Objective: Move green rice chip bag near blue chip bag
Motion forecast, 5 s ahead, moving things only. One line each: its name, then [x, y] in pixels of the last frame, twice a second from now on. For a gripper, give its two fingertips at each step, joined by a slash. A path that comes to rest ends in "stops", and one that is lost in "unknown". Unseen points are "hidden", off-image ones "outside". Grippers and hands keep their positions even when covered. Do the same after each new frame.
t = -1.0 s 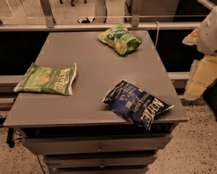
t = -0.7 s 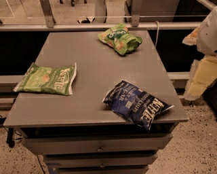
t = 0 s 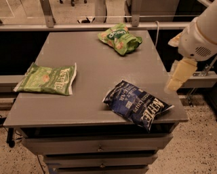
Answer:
green rice chip bag: [120, 39] [120, 39] [120, 39] [120, 39] [120, 39] [117, 37] [113, 37] [106, 42] [107, 50] [120, 56] [131, 59]
robot gripper: [168, 91]/[169, 43] [147, 75]/[154, 34] [137, 61]/[147, 27] [130, 52]/[142, 23] [124, 47]/[136, 26] [120, 46]/[127, 33] [118, 47]/[121, 36] [113, 49]/[115, 38] [117, 53]/[116, 43] [132, 60]/[131, 51] [149, 67]/[144, 58]

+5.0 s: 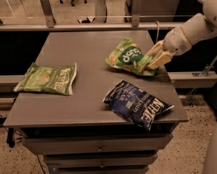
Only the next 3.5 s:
green rice chip bag: [131, 59] [140, 62] [142, 65] [140, 68] [138, 71] stops
robot gripper: [149, 67]/[144, 58] [157, 68]/[153, 58] [158, 68]/[155, 58] [156, 71]/[154, 61] [154, 74]/[152, 63] [154, 76]/[150, 64] [164, 81]/[153, 57] [173, 85]/[158, 49]

